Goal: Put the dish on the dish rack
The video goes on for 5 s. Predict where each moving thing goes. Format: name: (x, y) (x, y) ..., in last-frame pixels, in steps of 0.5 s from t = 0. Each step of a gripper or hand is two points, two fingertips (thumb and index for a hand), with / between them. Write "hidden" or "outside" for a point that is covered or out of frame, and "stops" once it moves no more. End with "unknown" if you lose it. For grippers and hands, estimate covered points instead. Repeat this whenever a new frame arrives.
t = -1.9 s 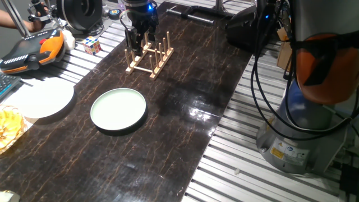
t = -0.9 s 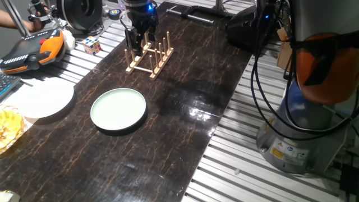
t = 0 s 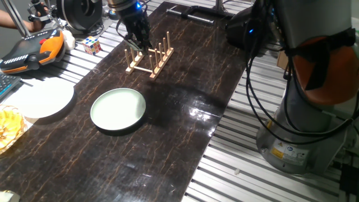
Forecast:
human hand: (41, 13)/(47, 9) (41, 13)/(47, 9) (41, 13)/(47, 9) (41, 13)/(47, 9) (40, 13)/(47, 8) outside outside outside outside outside (19, 7)/(24, 3)
gripper: (147, 53)/(149, 48) (148, 51)/(148, 51) (148, 51)/(148, 51) (148, 51)/(148, 51) (148, 51)/(148, 51) (148, 51)/(148, 51) (148, 52)/(148, 52) (147, 52)/(147, 52) (133, 65)/(137, 61) (126, 74)/(133, 66) (126, 88)/(135, 78)

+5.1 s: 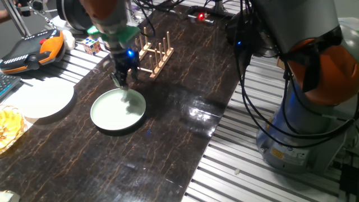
light green dish: (118, 109) (118, 109) (118, 109) (118, 109) (118, 109) (118, 109) (119, 108) (119, 107) (126, 94) (133, 82) (133, 80)
gripper: (127, 90)/(136, 80) (127, 89)/(136, 79) (127, 87)/(136, 77) (127, 87)/(136, 77) (127, 94)/(136, 84) (129, 98)/(136, 90) (131, 96)/(133, 93) (131, 89)/(132, 88) (137, 76)/(138, 75) (143, 60)/(143, 60) (142, 57)/(142, 57)

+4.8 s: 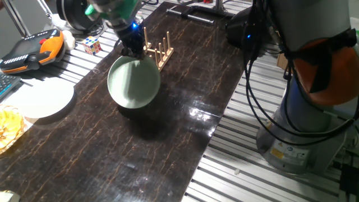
light green dish: (134, 80) (131, 80) (130, 79) (133, 69) (138, 54) (143, 38) (150, 29) (152, 28) (152, 28) (153, 23) (154, 17)
gripper: (142, 57)/(142, 57) (142, 57)/(143, 57) (142, 57)/(142, 56) (142, 53)/(143, 53) (144, 32)/(145, 31) (149, 11)/(149, 10) (156, 3)/(156, 3) (158, 3)/(159, 2) (158, 3)/(159, 2) (159, 1)/(159, 0) outside

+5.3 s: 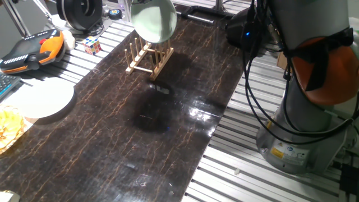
light green dish: (154, 16) (152, 19) (149, 23) (148, 25) (148, 27) (148, 29) (148, 32) stops
gripper: outside outside outside (154, 2)/(154, 1) (153, 3)/(154, 2) (153, 6)/(153, 5) (153, 10)/(153, 10) (152, 14)/(153, 13) (152, 15)/(153, 13) (152, 10)/(153, 8) (152, 11)/(153, 9)

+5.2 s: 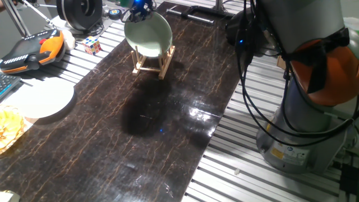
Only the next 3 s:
light green dish: (149, 34) (149, 36) (148, 44) stops
gripper: (152, 13)/(153, 11) (151, 17)/(153, 13) (151, 24)/(154, 19) (152, 22)/(156, 17) (159, 13)/(159, 13) (163, 14)/(163, 14) (164, 19)/(164, 19)

